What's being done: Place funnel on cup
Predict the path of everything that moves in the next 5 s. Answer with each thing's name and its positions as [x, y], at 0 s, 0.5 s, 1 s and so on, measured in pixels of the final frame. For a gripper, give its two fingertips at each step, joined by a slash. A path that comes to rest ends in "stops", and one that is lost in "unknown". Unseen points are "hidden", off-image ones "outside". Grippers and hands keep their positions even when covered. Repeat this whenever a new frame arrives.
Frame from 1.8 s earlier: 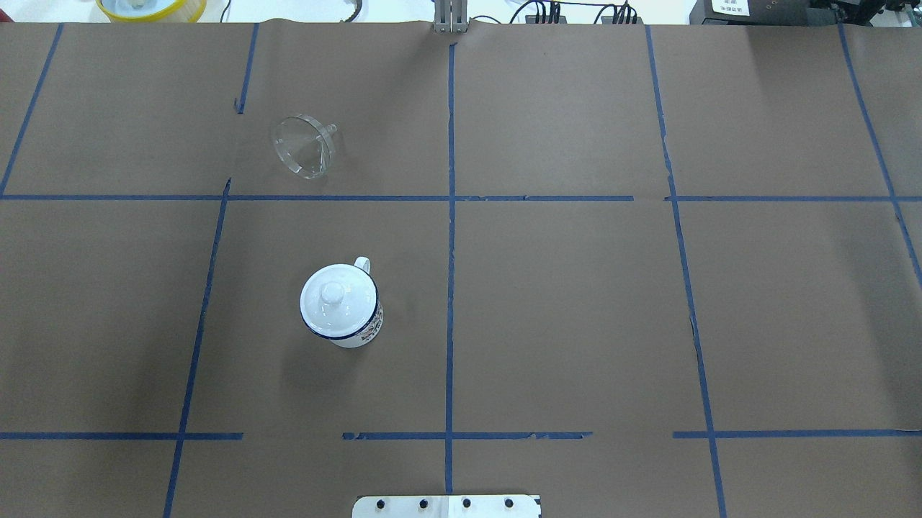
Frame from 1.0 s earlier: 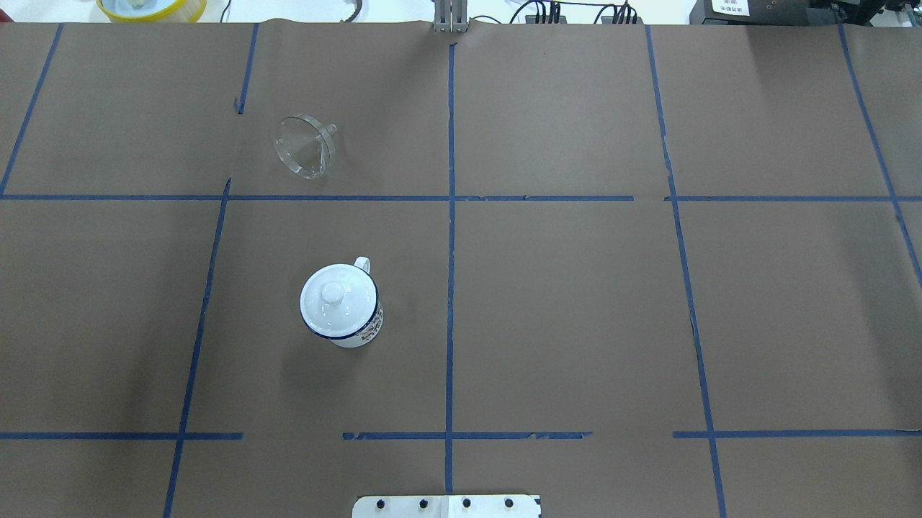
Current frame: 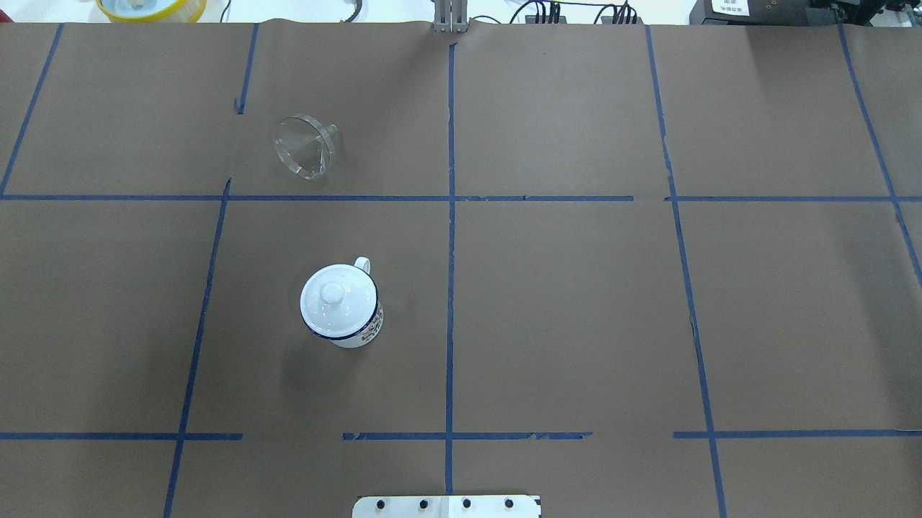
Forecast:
white round lid: [339, 301] [339, 301] [339, 301] [339, 301] [339, 301] [339, 301] [339, 301] [339, 301] [339, 299] [305, 259] [252, 268]
robot's left gripper: outside [105, 201]/[162, 167] [249, 254]/[302, 216] [305, 305]/[354, 268] [311, 314]/[355, 282] [308, 309]/[348, 279] [313, 307]/[348, 281] [316, 308]/[348, 284] [324, 304]/[345, 289] [294, 252]/[314, 235] [223, 269]/[244, 254]

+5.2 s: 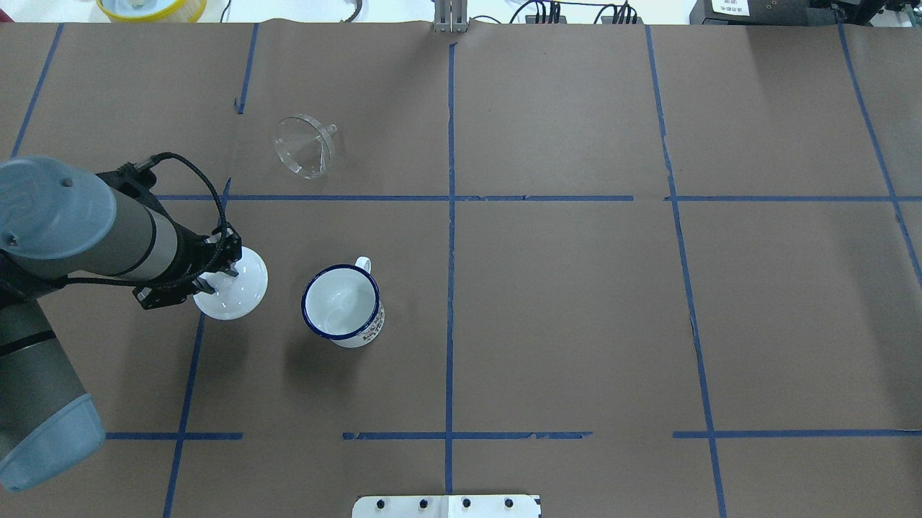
white round lid: [230, 283] [238, 325] [242, 345] stops
robot's left gripper: [213, 286]/[233, 271] [222, 329]/[242, 316] [228, 348]/[248, 335] [207, 348]/[259, 314] [196, 264]/[238, 222] [245, 187]/[263, 135] [269, 139]/[271, 84] [280, 133]/[276, 79] [295, 142]/[291, 89] [301, 136]/[298, 94] [303, 128]/[302, 102]

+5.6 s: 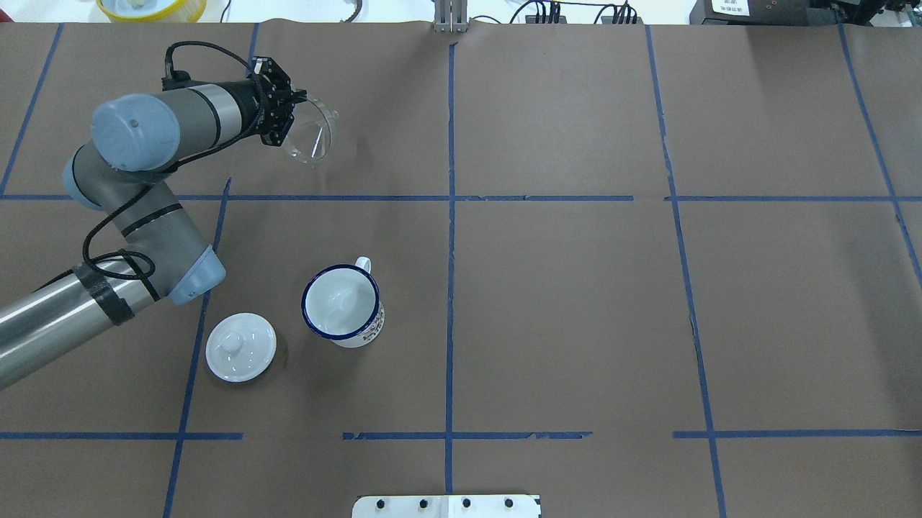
clear glass funnel: [308, 128] [297, 152] [295, 221] [308, 272] [320, 287] [333, 295] stops
robot's left gripper: [303, 97]/[303, 95] [309, 114]/[309, 111] [309, 184]/[310, 182] [339, 261]/[341, 259] [344, 265]/[345, 263] [353, 267]/[354, 266] [355, 270]/[356, 269] [362, 276]/[363, 274] [364, 276]/[365, 274] [363, 272]/[365, 271] [355, 278]/[372, 264]

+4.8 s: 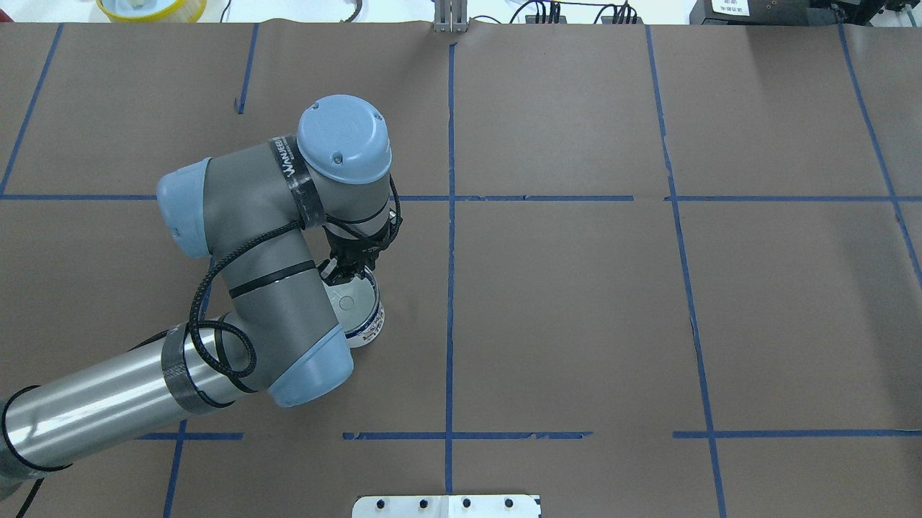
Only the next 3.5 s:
robot's left gripper: [361, 274]/[366, 269] [322, 261]/[363, 234] [145, 168]/[212, 150] outside outside outside outside outside

